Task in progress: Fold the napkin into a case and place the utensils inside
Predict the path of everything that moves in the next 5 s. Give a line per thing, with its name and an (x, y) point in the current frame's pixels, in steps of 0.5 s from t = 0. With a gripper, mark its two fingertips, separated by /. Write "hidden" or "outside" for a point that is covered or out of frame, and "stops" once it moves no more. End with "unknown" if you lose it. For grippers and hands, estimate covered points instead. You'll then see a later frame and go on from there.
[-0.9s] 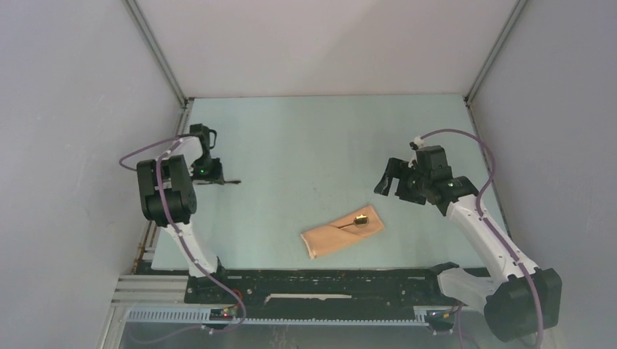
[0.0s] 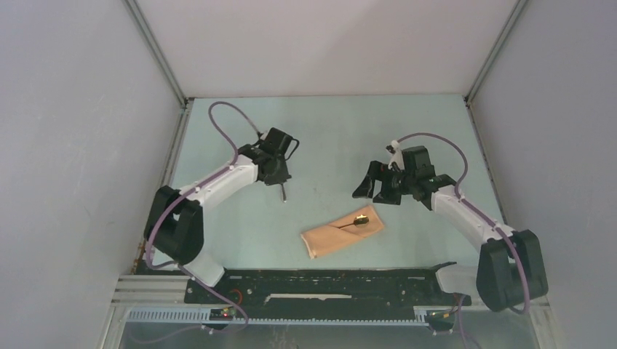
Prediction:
silver knife: (281, 178) (321, 193) (335, 206) (338, 209) (357, 209) (375, 216) (373, 223) (364, 228) (355, 234) (349, 237) (349, 237)
robot's left gripper: (282, 180)/(282, 180) (318, 197)/(318, 197) (330, 212)/(330, 212) (332, 215)/(332, 215) (330, 212)/(339, 219) (317, 246)/(321, 249) (313, 255)/(313, 255) (313, 255)/(313, 255) (314, 255)/(314, 255) (314, 255)/(314, 255) (315, 248)/(315, 248)
robot's right gripper: (354, 194)/(372, 199) (345, 184)/(350, 186) (355, 186)/(357, 188) (355, 185)/(355, 185) (372, 189)/(372, 189) (400, 203)/(400, 203) (396, 208)/(396, 208) (381, 220)/(381, 220) (370, 223)/(370, 223) (364, 224)/(367, 229) (372, 222)/(379, 230)

